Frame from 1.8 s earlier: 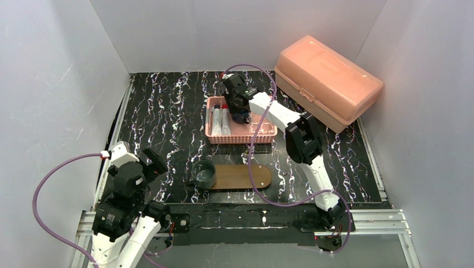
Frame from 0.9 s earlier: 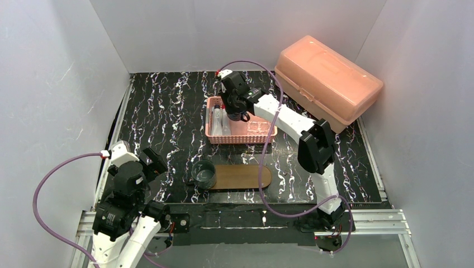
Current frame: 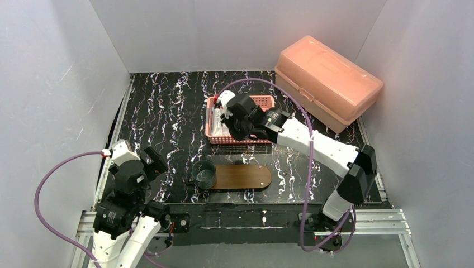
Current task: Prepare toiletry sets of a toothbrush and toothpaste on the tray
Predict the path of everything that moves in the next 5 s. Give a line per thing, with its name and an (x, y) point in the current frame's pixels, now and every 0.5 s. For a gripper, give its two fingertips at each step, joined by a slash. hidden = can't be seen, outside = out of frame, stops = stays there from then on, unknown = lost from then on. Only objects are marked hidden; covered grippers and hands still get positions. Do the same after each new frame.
dark blue mug: (242, 132) (251, 148) (260, 165) (261, 168) (262, 170) stops
robot's right gripper: (231, 132)/(233, 130) (247, 156)/(249, 154) (253, 168)/(255, 166) (250, 173)/(252, 171) (250, 175)/(252, 173) (252, 177)/(253, 175) (252, 178)/(254, 176) (251, 179)/(255, 175) (247, 168)/(254, 162) (246, 147)/(254, 142) (255, 132)/(264, 130)

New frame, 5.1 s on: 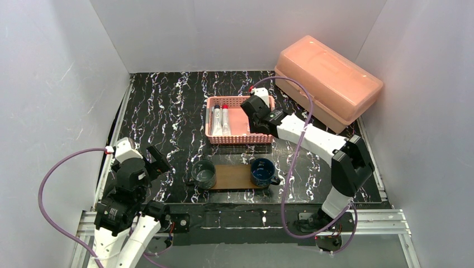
clear plastic holder: (258, 126) (258, 126) (258, 126) (258, 124) (257, 123) (256, 120) (253, 116) (244, 118) hidden hidden hidden
robot's right gripper: (256, 126)/(265, 125) (256, 123)/(266, 123) (256, 123)/(265, 124) (258, 122)/(261, 123) (258, 122)/(260, 123) (258, 118)/(260, 118) (254, 113)/(257, 113) (242, 113)/(245, 113) (237, 126)/(240, 126) (233, 138)/(237, 138) (234, 148)/(237, 148)

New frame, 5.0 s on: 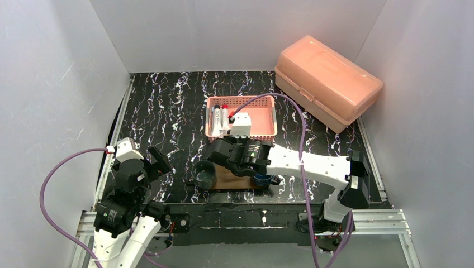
robot's right gripper: (234, 146)/(237, 146) (233, 153)/(237, 153) (233, 163)/(236, 163) (232, 169)/(235, 169) (232, 173)/(235, 173) (234, 175)/(237, 175) (234, 174)/(237, 174) (235, 174)/(238, 174) (233, 172)/(240, 172) (228, 163)/(236, 162) (228, 136)/(237, 135)

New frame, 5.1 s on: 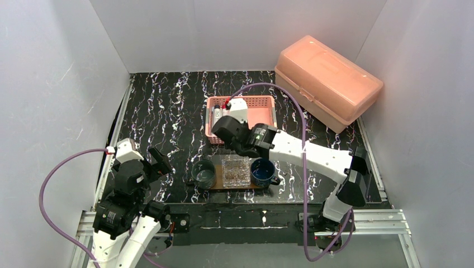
white toothpaste tube with dark cap: (217, 120) (217, 120) (217, 120) (217, 120) (217, 120) (217, 120) (218, 120) (223, 115) (227, 109) (231, 127) (242, 154)
robot's left gripper: (145, 164)/(167, 156) (146, 163)/(169, 156) (148, 163)/(171, 156) (148, 162)/(171, 156) (148, 162)/(171, 156) (148, 162)/(171, 156) (148, 162)/(171, 156) (149, 162)/(172, 155) (155, 160)/(177, 155) (177, 159)/(196, 158) (197, 159)/(211, 159)
robot's right gripper: (228, 138)/(237, 137) (224, 129)/(234, 128) (219, 122)/(231, 121) (215, 117)/(226, 117) (213, 116)/(223, 116) (215, 116)/(220, 116) (218, 115)/(218, 115) (222, 98)/(223, 98) (225, 101)/(225, 101) (228, 123)/(228, 123) (238, 153)/(238, 153)

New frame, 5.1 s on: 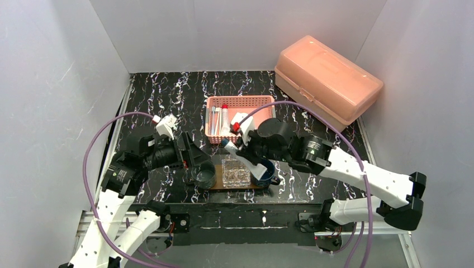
white toothpaste tube with dark cap: (244, 158) (243, 171) (234, 175) (229, 174) (226, 172) (223, 169) (220, 166) (223, 158) (225, 151) (227, 145) (227, 147)
robot's left gripper: (196, 158)/(210, 159) (210, 167)/(216, 164) (213, 171)/(216, 168) (213, 174)/(215, 173) (213, 174)/(214, 174) (211, 174)/(213, 174) (208, 170)/(211, 170) (208, 162)/(210, 162) (208, 153)/(210, 153) (210, 151)/(211, 151) (210, 150)/(211, 150)
robot's right gripper: (237, 151)/(237, 151) (234, 169)/(234, 168) (222, 173)/(222, 172) (219, 173)/(219, 172) (219, 173)/(219, 172) (223, 170)/(226, 159) (233, 138)/(239, 132) (250, 133)/(257, 130) (252, 137)/(256, 136) (255, 138)/(254, 136) (244, 150)/(243, 147)

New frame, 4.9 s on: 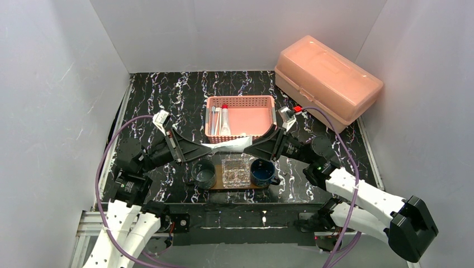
white toothpaste tube with dark cap: (227, 147) (227, 149) (227, 149) (226, 150) (223, 154) (217, 167) (212, 171) (211, 172) (211, 172) (216, 170) (221, 167)
robot's left gripper: (210, 151)/(210, 151) (210, 154)/(210, 154) (210, 154)/(210, 154) (210, 156)/(212, 157) (210, 162)/(213, 166) (210, 169)/(210, 176) (210, 173)/(210, 180) (210, 179)/(210, 180) (210, 174)/(211, 184) (194, 160)/(207, 169) (175, 158)/(194, 164)
robot's right gripper: (244, 148)/(243, 146) (244, 147)/(243, 145) (243, 146)/(243, 146) (242, 148)/(242, 148) (238, 149)/(238, 149) (228, 162)/(228, 162) (224, 163)/(224, 163) (223, 162)/(223, 162) (224, 163)/(224, 163) (229, 160)/(229, 160) (240, 149)/(240, 149)

